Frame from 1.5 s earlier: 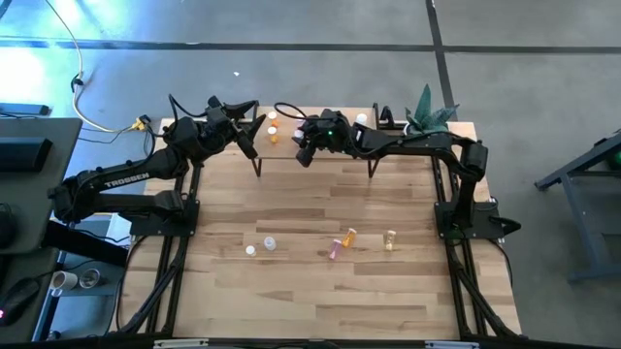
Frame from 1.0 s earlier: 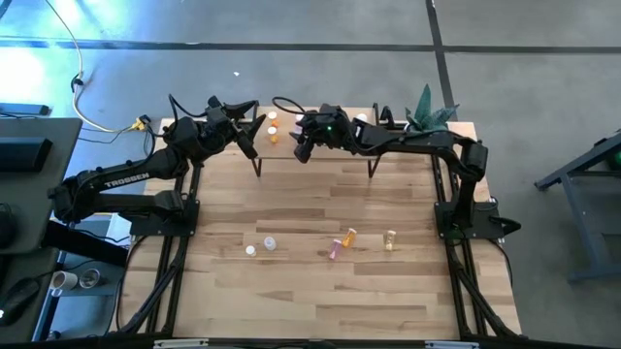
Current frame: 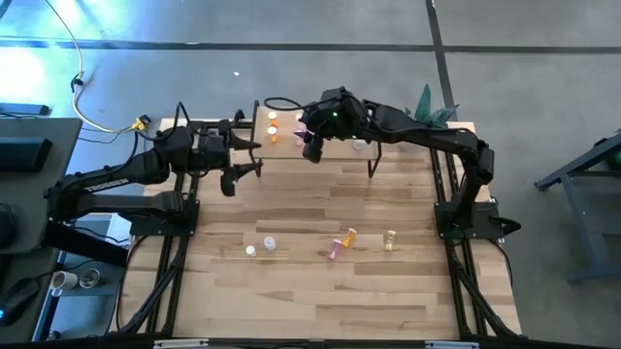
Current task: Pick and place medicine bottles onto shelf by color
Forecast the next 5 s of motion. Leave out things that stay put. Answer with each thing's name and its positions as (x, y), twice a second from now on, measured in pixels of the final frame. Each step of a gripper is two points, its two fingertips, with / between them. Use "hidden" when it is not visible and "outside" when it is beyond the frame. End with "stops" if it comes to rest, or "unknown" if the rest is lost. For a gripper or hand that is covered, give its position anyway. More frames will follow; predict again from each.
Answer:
robot's left gripper: (262, 146)/(264, 163) (264, 166)/(263, 180) (261, 179)/(261, 192) (247, 188)/(251, 200) (247, 183)/(251, 194) (241, 173)/(248, 185) stops
robot's right gripper: (294, 133)/(298, 121) (313, 165)/(315, 154) (322, 198)/(323, 186) (309, 219)/(309, 208) (288, 211)/(288, 195) (272, 226)/(271, 211) (270, 240)/(268, 226) (268, 245)/(265, 232) (269, 248)/(266, 235) (267, 251)/(265, 237) (263, 252)/(262, 241)

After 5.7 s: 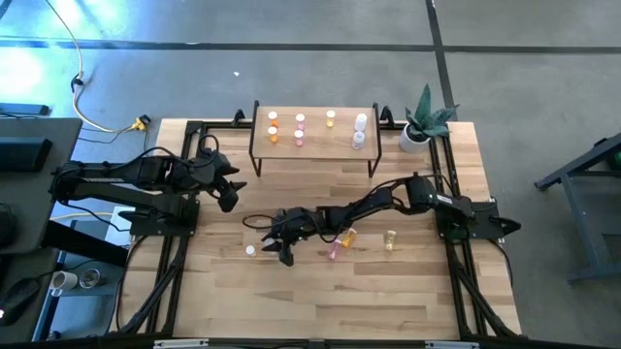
white medicine bottle: (270, 242) (270, 234) (272, 217) (287, 174) (324, 104) (375, 50) (376, 64) (366, 90) (363, 102) (363, 107) (362, 109)
robot's left gripper: (240, 172)/(247, 183) (240, 171)/(246, 184) (238, 155)/(244, 168) (237, 131)/(245, 144) (228, 109)/(239, 120) (221, 104)/(233, 114) stops
robot's right gripper: (262, 250)/(262, 243) (262, 240)/(264, 233) (261, 224)/(264, 217) (270, 182)/(274, 175) (312, 101)/(318, 94) (366, 38)/(374, 32) (366, 58)/(372, 54) (359, 88)/(364, 83) (354, 101)/(358, 96) stops

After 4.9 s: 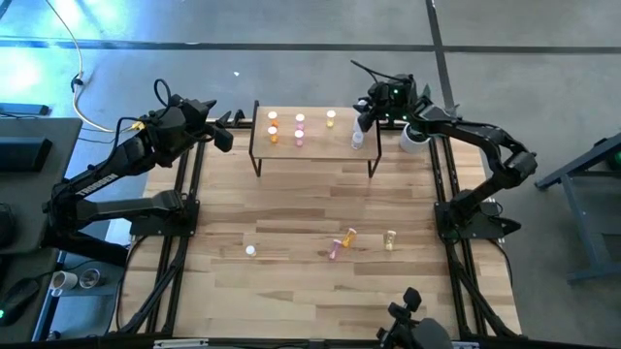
robot's right gripper: (354, 106)/(358, 101) (354, 106)/(358, 101) (353, 109)/(359, 102) (353, 108)/(359, 101) (356, 101)/(362, 94) (371, 96)/(379, 90) (372, 104)/(381, 100) (375, 106)/(384, 103) (373, 106)/(382, 102) (376, 78)/(386, 74) (373, 89)/(383, 86)

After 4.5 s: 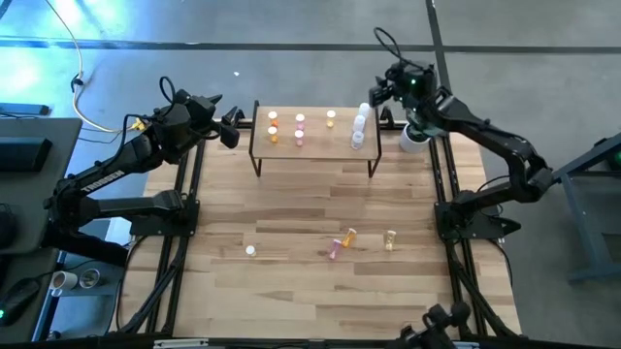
robot's right gripper: (376, 78)/(386, 74) (373, 89)/(383, 86) (371, 103)/(379, 99) (366, 110)/(375, 106) (366, 109)/(374, 105) (364, 109)/(372, 105) (365, 99)/(373, 94) (356, 123)/(362, 116) (352, 137)/(358, 128) stops

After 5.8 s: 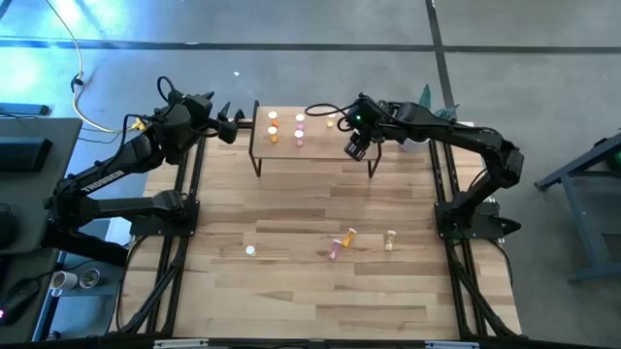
robot's left gripper: (215, 93)/(230, 102) (215, 93)/(230, 102) (215, 95)/(230, 104) (226, 104)/(238, 113) (243, 121)/(253, 133) (251, 152)/(256, 165) (243, 183)/(247, 197) (241, 200)/(244, 213) stops
robot's right gripper: (354, 137)/(361, 128) (356, 137)/(362, 128) (357, 129)/(364, 120) (381, 134)/(389, 127) (389, 170)/(398, 166) (388, 204)/(397, 204) (387, 227)/(397, 227) (390, 237)/(401, 236) (386, 242)/(397, 241) (384, 244)/(395, 244) (385, 245)/(391, 245)

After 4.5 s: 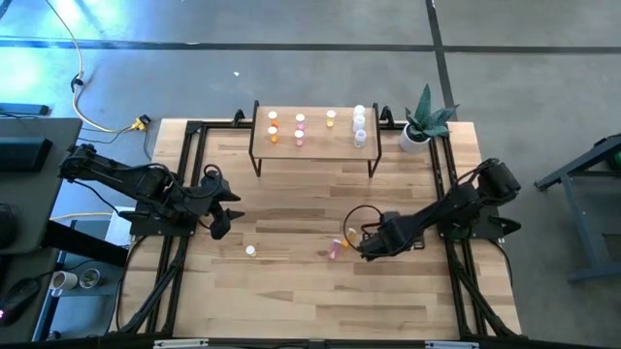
pale yellow pill bottle: hidden hidden hidden hidden (320, 220) (316, 211) (312, 203) (311, 203) (311, 202) (310, 202) (312, 193)
robot's left gripper: (241, 201)/(244, 214) (241, 201)/(244, 214) (244, 203)/(247, 216) (257, 206)/(258, 218) (276, 197)/(278, 206) (293, 195)/(296, 203) (306, 198)/(309, 206) (306, 200)/(308, 207) (307, 201)/(309, 206) (307, 201)/(308, 205) (308, 196)/(309, 199)
robot's right gripper: (384, 244)/(395, 244) (385, 245)/(391, 245) (373, 243)/(378, 242) (345, 242)/(349, 239) (323, 229)/(326, 225) (314, 214)/(316, 210) (315, 212)/(316, 208) (312, 212)/(313, 207) (312, 212)/(313, 208) (312, 212)/(313, 208) (316, 206)/(319, 197)

